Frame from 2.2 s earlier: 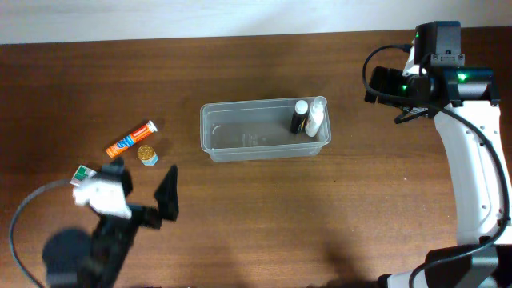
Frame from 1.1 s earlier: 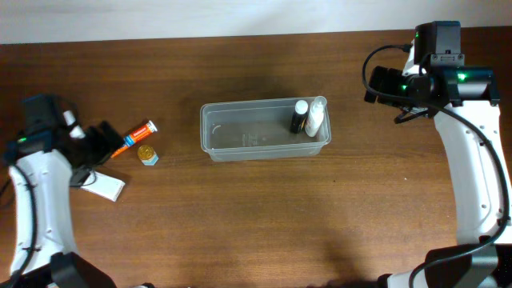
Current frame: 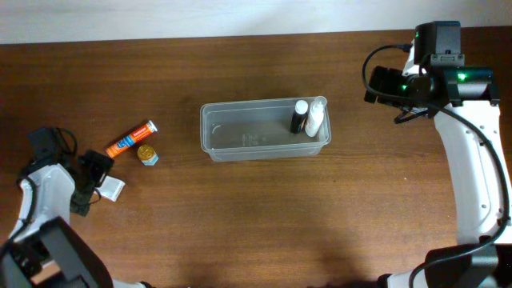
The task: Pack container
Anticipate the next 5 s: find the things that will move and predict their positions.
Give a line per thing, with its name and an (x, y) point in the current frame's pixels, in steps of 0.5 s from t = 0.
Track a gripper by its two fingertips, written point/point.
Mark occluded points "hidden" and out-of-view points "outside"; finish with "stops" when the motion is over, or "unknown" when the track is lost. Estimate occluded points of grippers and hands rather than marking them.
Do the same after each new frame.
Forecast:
white and green medicine box: (98, 183) (98, 183) (98, 183) (97, 183) (97, 182) (108, 168) (142, 129) (175, 90) (249, 83) (271, 105) (272, 124)
robot's left gripper: (88, 204)/(107, 170) (92, 206)/(111, 174) (95, 204)/(110, 180) (98, 209)/(114, 187) (90, 194)/(106, 175) (94, 190)/(103, 179) (96, 157)/(106, 147) (152, 83)/(166, 82) (246, 71)/(257, 82) (265, 98)/(270, 111) (265, 113)/(268, 127)

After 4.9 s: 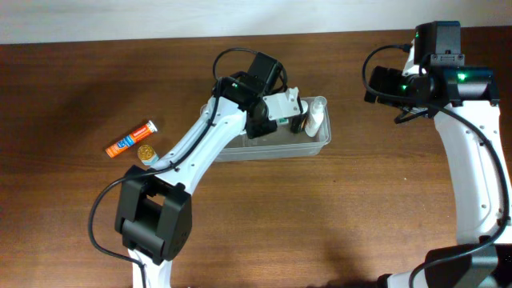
white and green medicine box: (270, 122) (290, 132) (292, 138) (289, 137) stops
robot's left gripper: (263, 112)/(267, 125) (282, 122)/(284, 136) (295, 120)/(297, 144) (297, 115)/(299, 144) (250, 93)/(269, 119) (141, 94)/(176, 101) (106, 119)/(142, 122) (118, 129)/(150, 137) (125, 131)/(154, 144) (122, 123)/(150, 137) (121, 129)/(149, 142)

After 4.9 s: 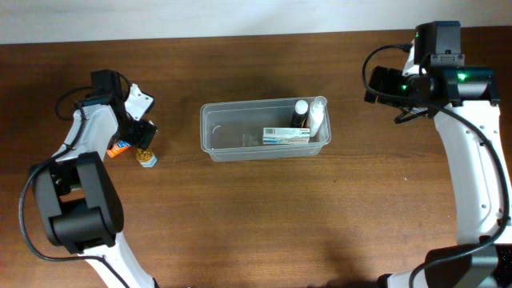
orange tube with white cap: (131, 139) (134, 142) (134, 142) (144, 108) (190, 94) (233, 112) (249, 123) (259, 123) stops
robot's left gripper: (120, 127)/(148, 140) (135, 137)/(143, 141) (135, 138)/(142, 140) (142, 103)/(150, 106) (197, 87)/(204, 92) (245, 108)/(249, 116) (254, 116)/(256, 124) (260, 105)/(262, 116) (258, 108)/(260, 119) (225, 79)/(251, 111) (116, 105)/(161, 112)

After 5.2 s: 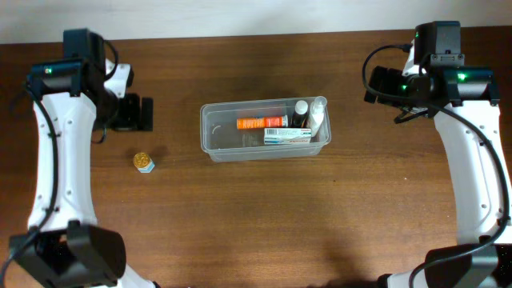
robot's left gripper: (110, 127)/(153, 127) (124, 155)/(161, 151) (127, 162)/(163, 158) (125, 159)/(161, 156) (129, 164)/(163, 161) (137, 165)/(156, 163) (140, 167)/(154, 165) (140, 156)/(154, 155) (179, 98)/(194, 101) (227, 111)/(241, 118) (226, 130)/(239, 137)

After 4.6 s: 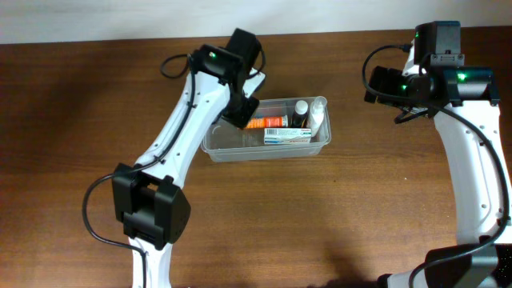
robot's left gripper: (230, 114)/(243, 121) (227, 129)/(240, 136) (230, 128)/(243, 135) (226, 132)/(239, 137) (222, 127)/(235, 131) (220, 126)/(240, 132) (218, 122)/(240, 129) (201, 96)/(240, 109) (162, 146)/(210, 163) (149, 174)/(199, 193) (137, 151)/(187, 161)

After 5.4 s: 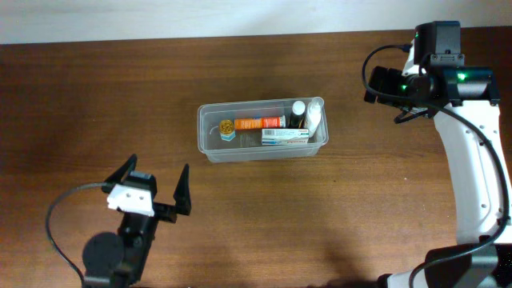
robot's left gripper: (138, 155)/(186, 165) (135, 170)/(182, 178) (136, 174)/(182, 180) (144, 181)/(187, 187) stops
robot's right gripper: (370, 90)/(411, 101) (370, 90)/(411, 101) (370, 90)/(411, 101) (370, 90)/(411, 101) (370, 90)/(411, 101) (370, 90)/(411, 101) (370, 89)/(411, 100) (396, 50)/(447, 57) (390, 88)/(442, 87) (359, 152)/(403, 145) (351, 170)/(391, 164)

